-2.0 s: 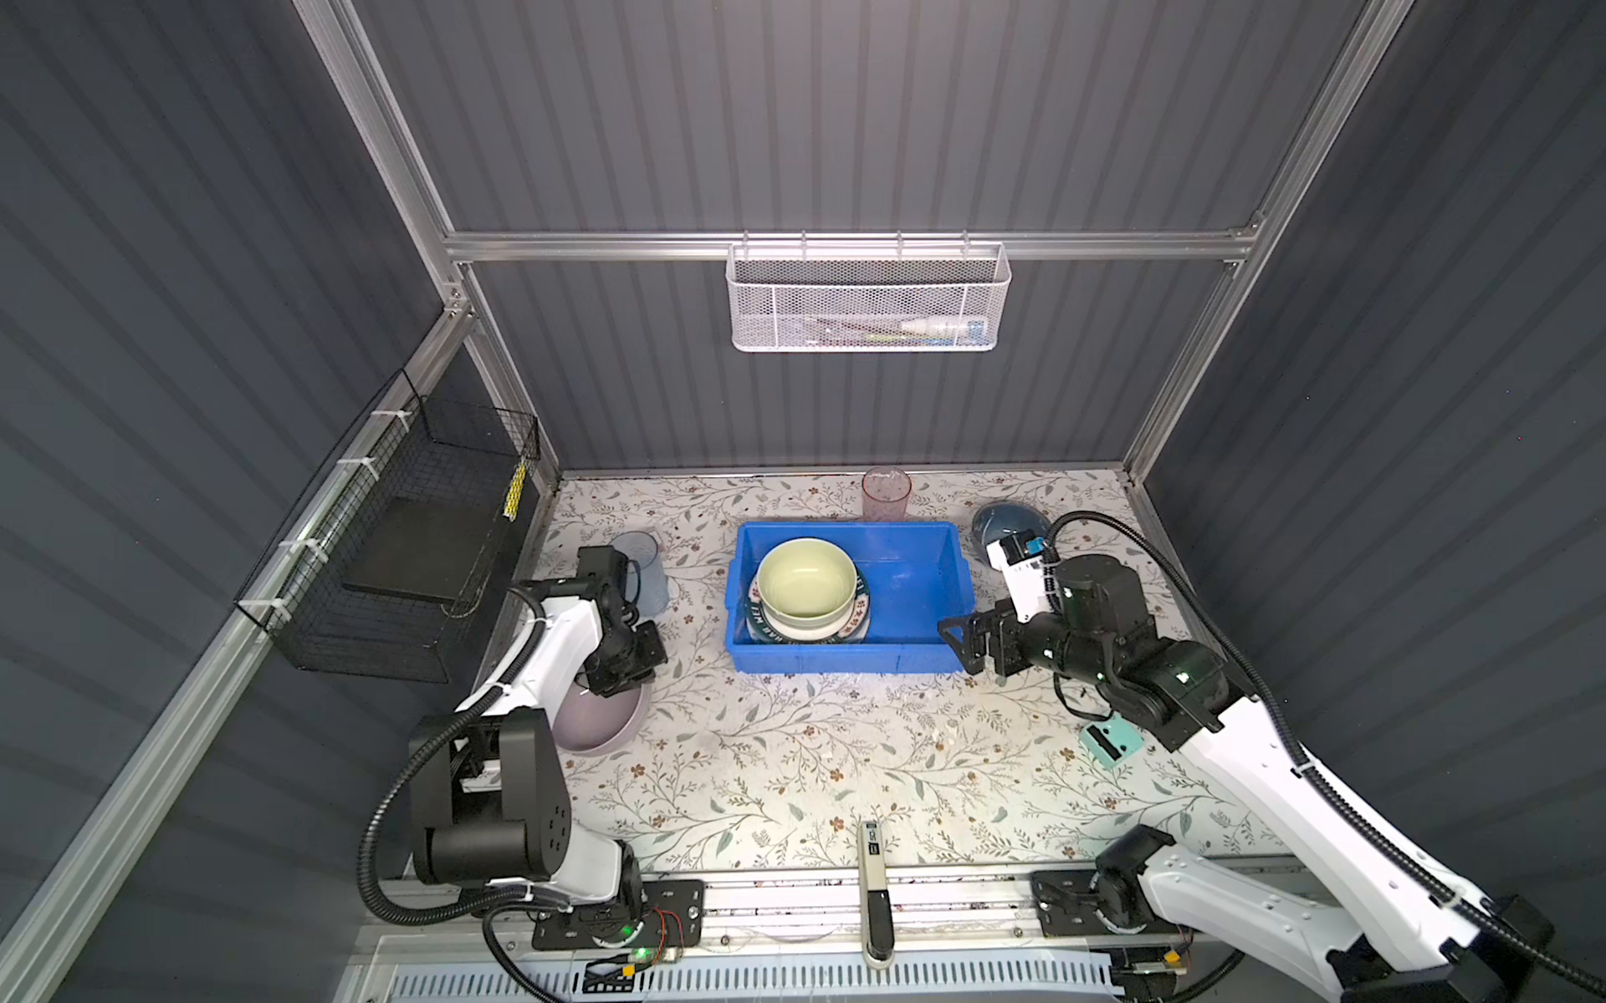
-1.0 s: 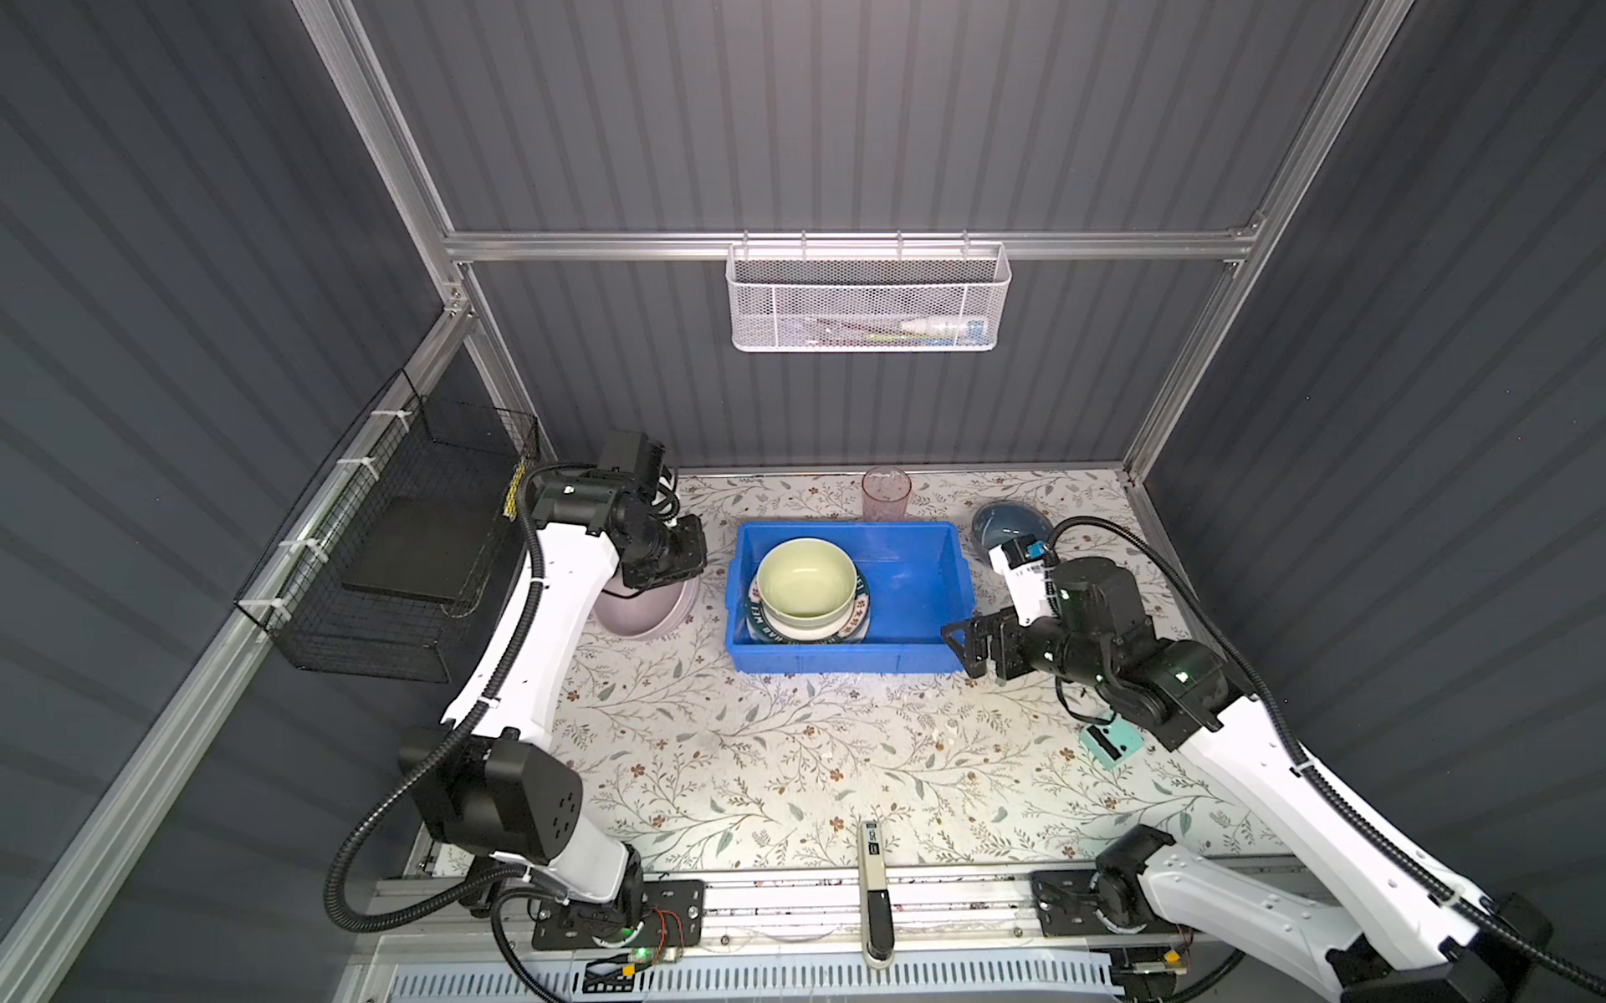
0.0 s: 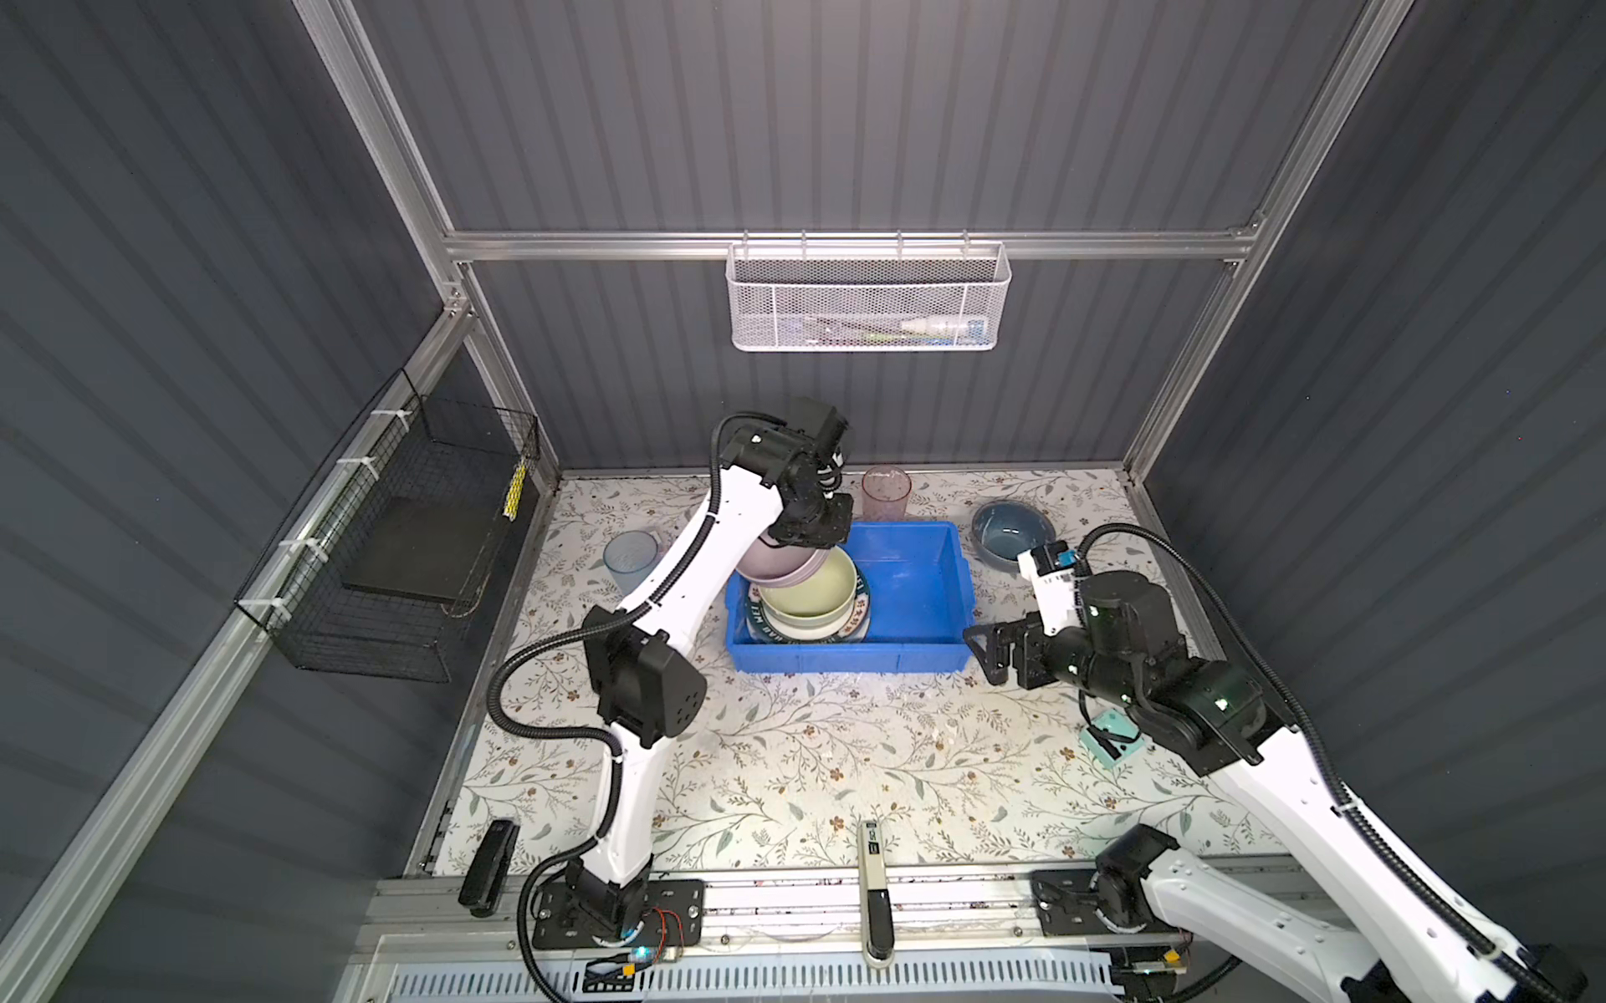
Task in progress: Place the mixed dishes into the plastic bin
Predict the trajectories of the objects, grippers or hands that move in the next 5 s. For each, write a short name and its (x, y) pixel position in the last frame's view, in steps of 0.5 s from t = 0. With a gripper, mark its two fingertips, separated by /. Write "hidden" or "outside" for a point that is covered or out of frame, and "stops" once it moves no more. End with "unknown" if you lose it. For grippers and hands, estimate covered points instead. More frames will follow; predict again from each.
pink bowl: (780, 552) (808, 574) stops
robot's left gripper: (827, 541)/(831, 542) (846, 564)/(850, 565) (846, 568)/(850, 569) stops

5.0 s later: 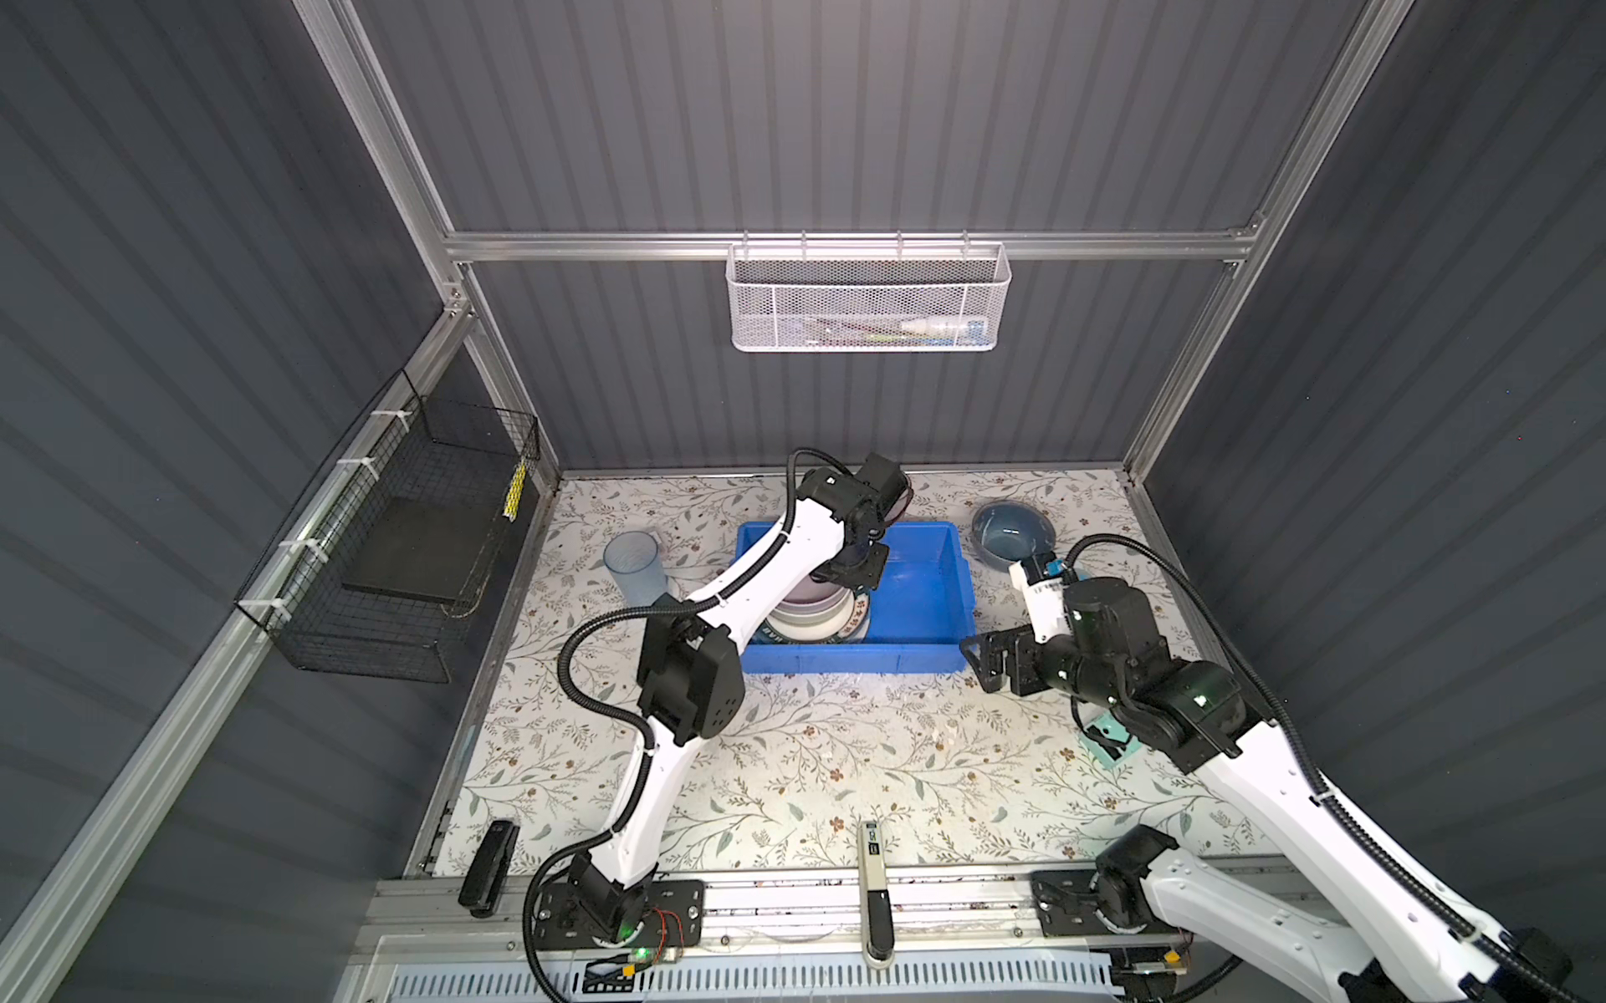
dark blue bowl: (1009, 534) (1009, 534) (1009, 534) (1009, 534) (1009, 534) (1008, 534) (1007, 536) (1015, 528) (1015, 505) (921, 493) (838, 518)
robot's left gripper: (846, 579)/(850, 580) (825, 560)/(865, 570) (709, 545)/(769, 546) (660, 588)/(724, 582) (657, 601)/(721, 596) stops
robot's right gripper: (961, 644)/(1018, 630) (960, 635)/(1018, 626) (1008, 558)/(1060, 570) (1040, 525)/(1074, 537) (1048, 530)/(1071, 538) (1043, 542)/(1056, 547) (1048, 542)/(1051, 543) (1055, 540)/(1058, 541) (1065, 509)/(1068, 510) (963, 480)/(966, 480) (873, 511)/(876, 511)

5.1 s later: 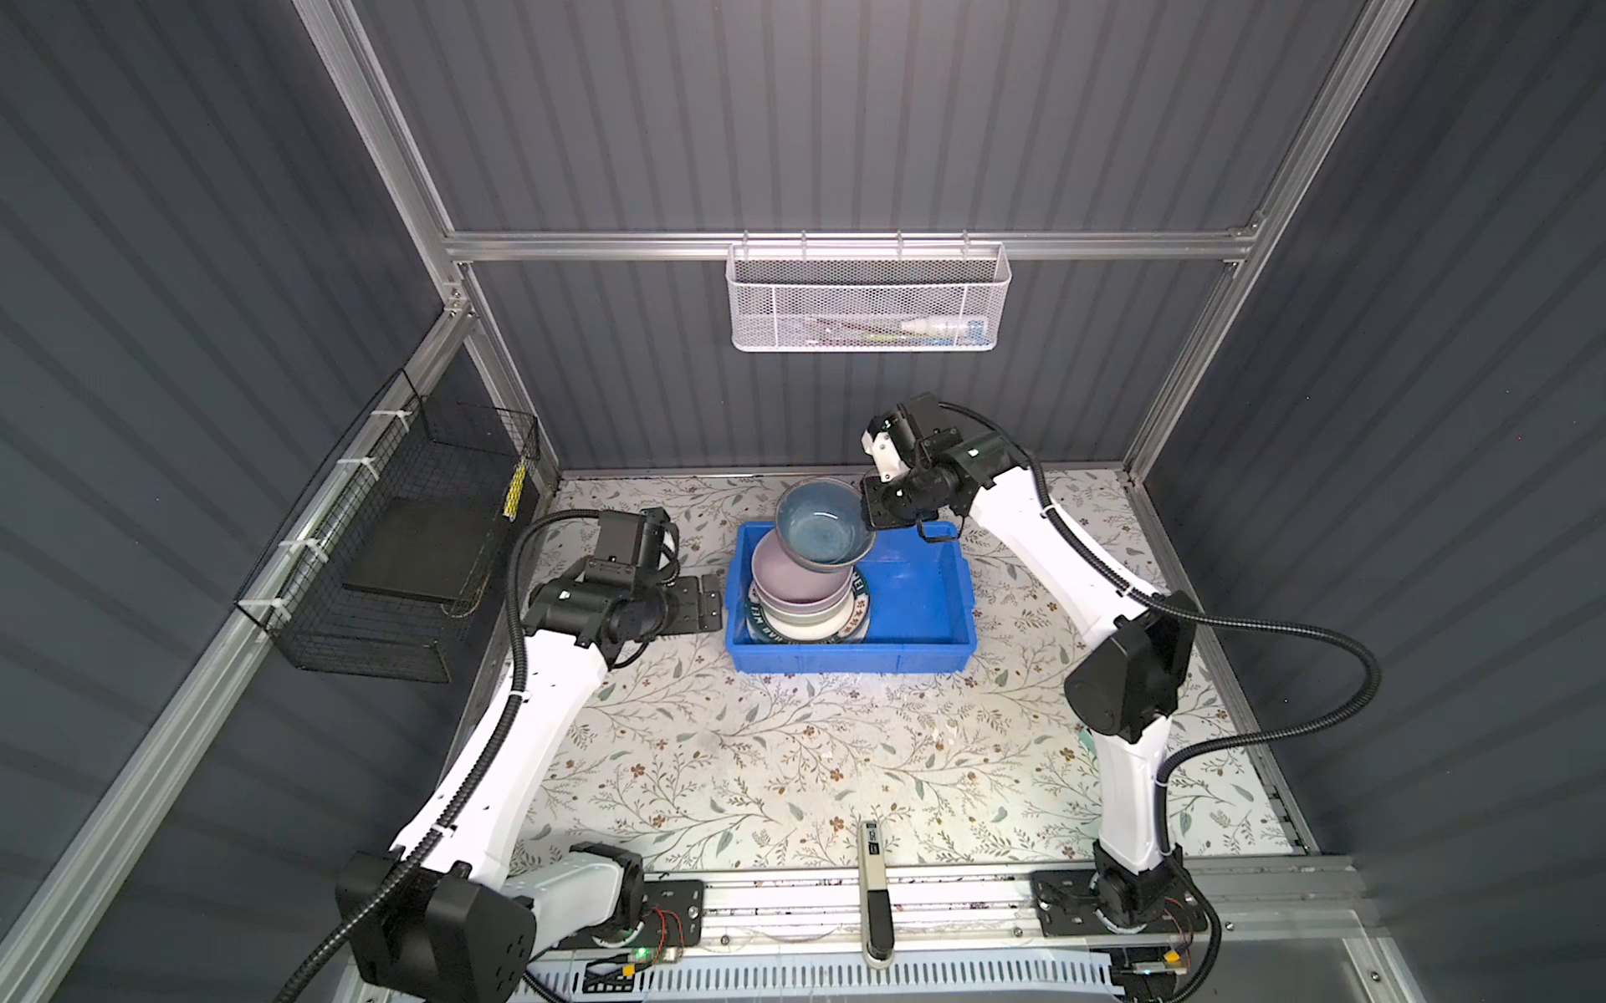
dark blue bowl: (823, 524) (803, 535) (800, 551) stops
robot's left gripper: (652, 607)/(718, 601) (650, 606)/(717, 601) (648, 610)/(715, 606) (645, 611)/(713, 607) (632, 613)/(701, 608) (630, 603)/(695, 596) (603, 576)/(653, 568) (591, 568)/(624, 561) (588, 568)/(614, 562) (609, 570)/(614, 569) (621, 569)/(624, 568)
robot's right gripper: (863, 514)/(866, 514) (843, 525)/(846, 525) (835, 539)/(838, 538) (838, 541)/(841, 541) (834, 541)/(840, 539) (831, 532)/(850, 527) (865, 565)/(902, 556) (921, 629)/(970, 613) (939, 634)/(991, 616) stops

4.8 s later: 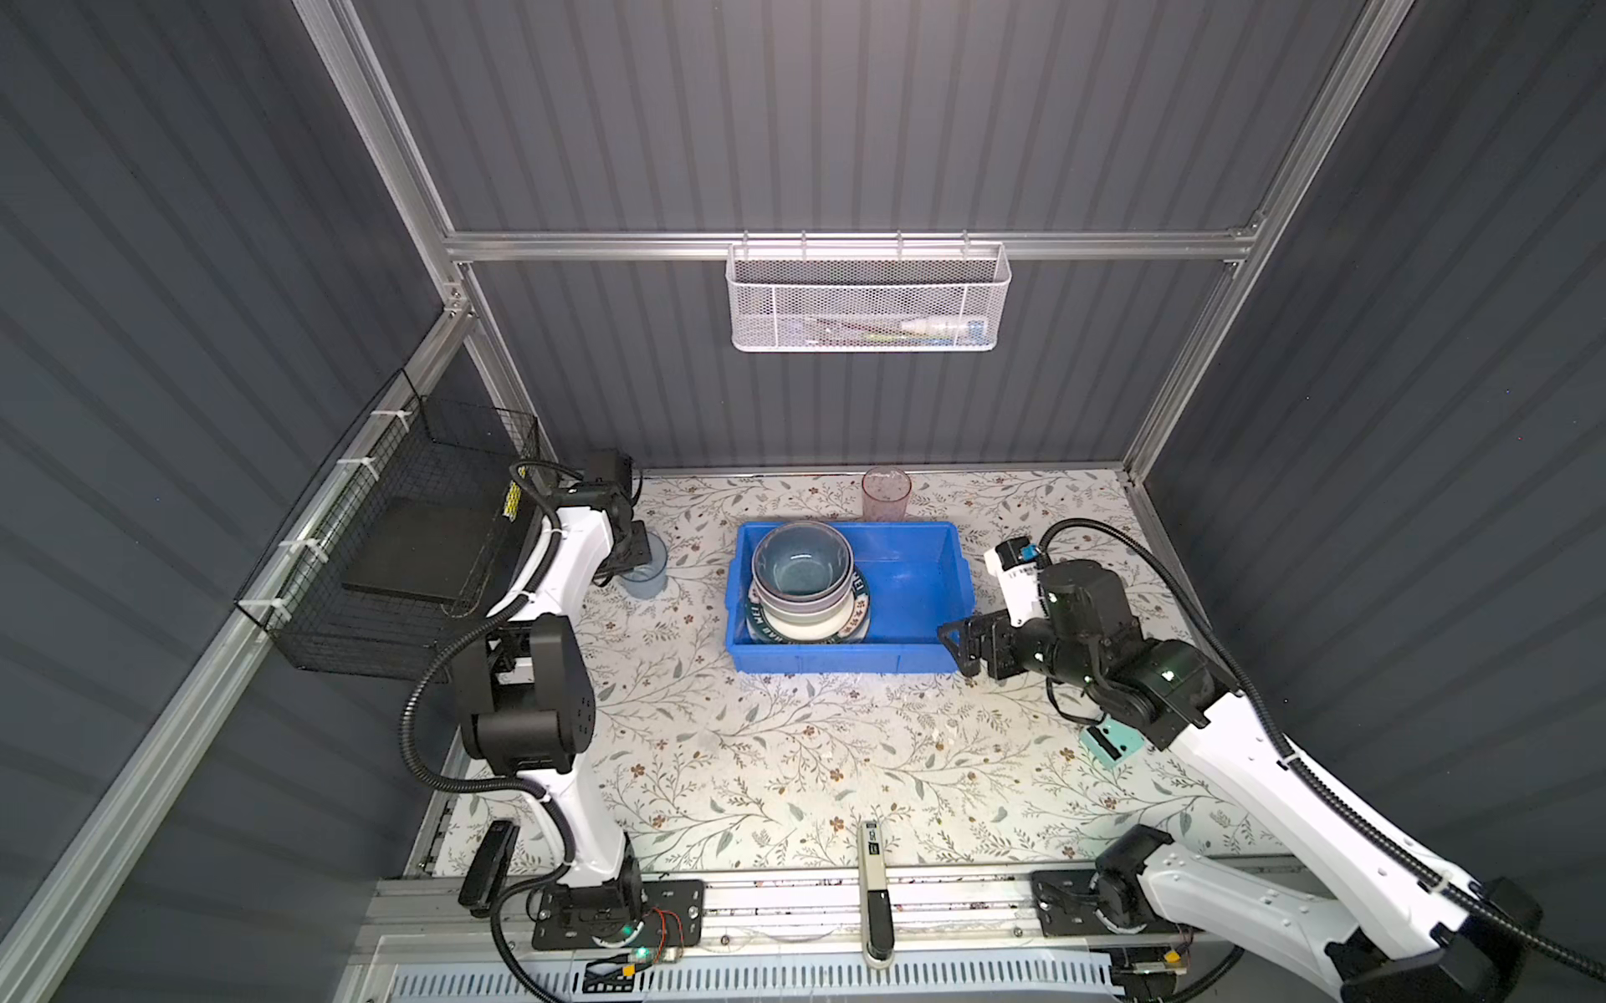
translucent blue cup: (640, 562) (670, 524) (732, 502) (807, 503) (848, 508) (856, 512) (853, 514) (851, 520) (852, 525) (872, 530) (917, 534)
robot's left gripper: (615, 565)/(618, 565) (628, 537)/(631, 537) (700, 499)/(703, 499) (786, 507)/(789, 507) (824, 506)/(827, 506) (823, 504)/(825, 504) (822, 509)/(825, 510) (822, 514)/(830, 515) (817, 529)/(838, 531) (785, 552)/(841, 560) (725, 589)/(796, 594)
robot's right gripper: (939, 631)/(990, 616) (928, 617)/(977, 604) (900, 570)/(942, 561) (866, 514)/(894, 507) (862, 513)/(882, 508) (866, 502)/(879, 499) (868, 505)/(876, 503) (872, 514)/(876, 513) (870, 518)/(872, 518) (896, 524)/(898, 524) (950, 528)/(952, 528)

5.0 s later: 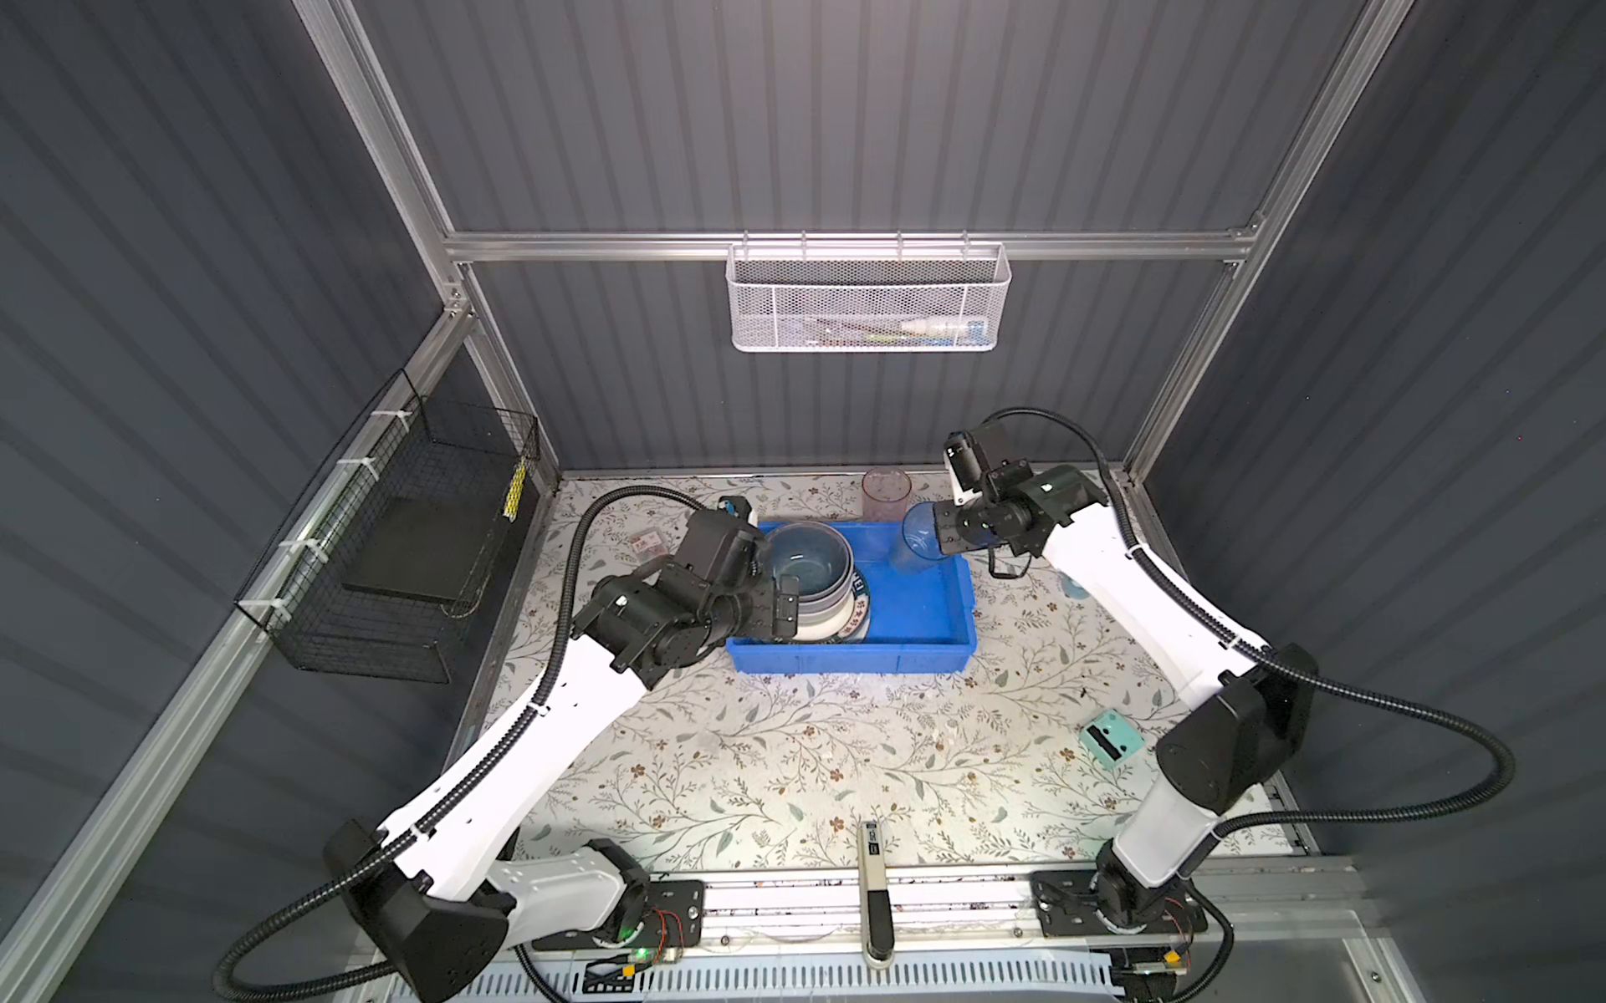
pink bowl: (803, 567) (803, 567) (803, 567) (803, 567) (803, 567) (803, 567) (803, 567) (803, 567) (803, 567) (799, 575) (789, 618)
dark blue bowl: (803, 559) (803, 559) (803, 559) (803, 559) (803, 559) (803, 559) (803, 559) (803, 559) (803, 559) (796, 568) (789, 610)
translucent blue cup: (921, 534) (923, 542) (926, 547) (925, 552) (923, 552) (923, 552) (924, 552) (926, 552) (926, 552) (924, 556) (919, 589)
blue plastic bin: (851, 597) (851, 597) (851, 597) (851, 597) (851, 597) (851, 597) (851, 597) (851, 597) (851, 597) (846, 603) (841, 643)
pale green bowl: (806, 582) (806, 582) (806, 582) (806, 582) (806, 582) (806, 582) (806, 582) (806, 582) (806, 582) (801, 590) (792, 633)
plate with patterned green rim: (808, 604) (808, 604) (808, 604) (808, 604) (808, 604) (808, 604) (808, 604) (808, 604) (808, 604) (804, 613) (796, 656)
robot's left gripper: (721, 591)/(793, 596) (694, 612)/(764, 609) (690, 643)/(758, 639) (691, 650)/(757, 646) (690, 655)/(753, 649) (690, 651)/(742, 642) (706, 631)/(737, 627) (725, 637)/(737, 635) (730, 637)/(736, 636) (728, 643)/(734, 643) (713, 702)/(720, 701)
robot's right gripper: (951, 527)/(952, 527) (947, 529)/(949, 529) (952, 531)/(953, 531) (954, 529)/(959, 528) (956, 518)/(969, 516) (945, 506)/(970, 503) (949, 514)/(987, 510) (974, 595)/(1006, 596) (956, 626)/(979, 630) (954, 633)/(964, 635) (956, 678)/(963, 678)

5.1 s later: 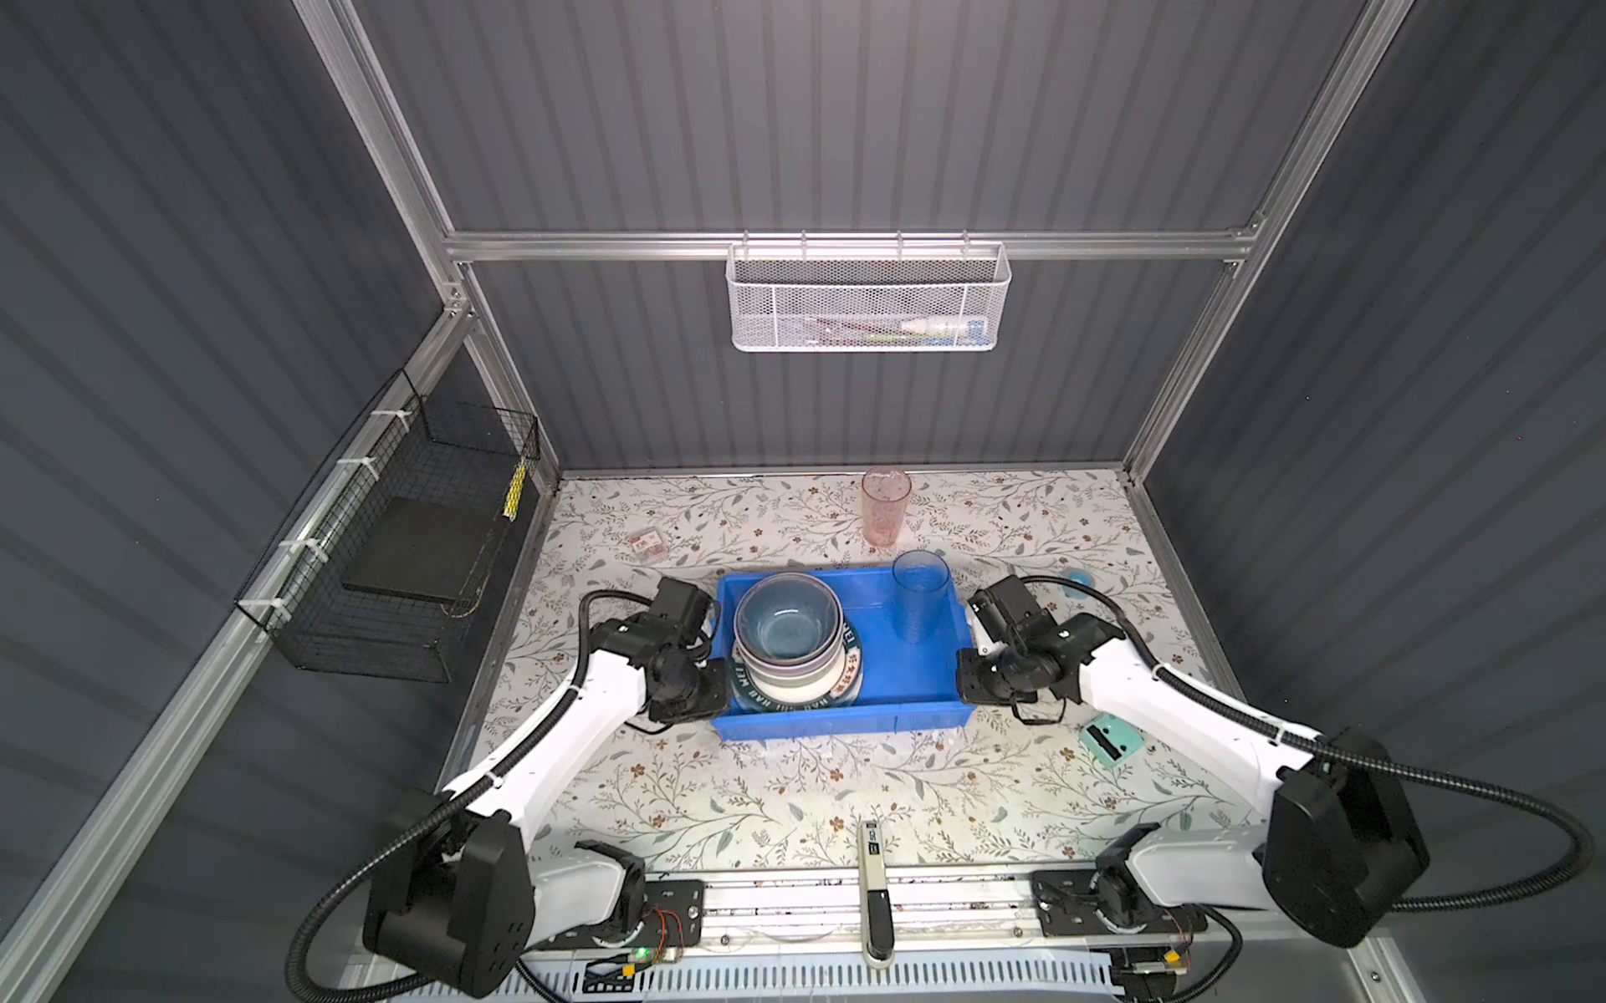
translucent pink cup: (883, 507) (883, 507) (883, 507) (883, 507) (885, 507) (892, 507) (898, 504) (909, 544) (924, 631) (933, 657) (942, 669)
robot's left gripper: (713, 708)/(719, 707) (700, 711)/(720, 706) (659, 622)/(726, 613) (653, 597)/(723, 591) (654, 592)/(724, 590) (653, 592)/(722, 591) (646, 603)/(717, 600) (641, 606)/(711, 602) (636, 591)/(707, 588) stops
robot's right gripper: (957, 683)/(964, 683) (960, 675)/(992, 675) (952, 509)/(998, 510) (915, 469)/(944, 472) (900, 480)/(921, 483) (912, 493)/(916, 494) (927, 487)/(929, 487) (945, 490)/(947, 490) (953, 624)/(955, 623) (958, 650)/(960, 649) (961, 657)/(964, 657)

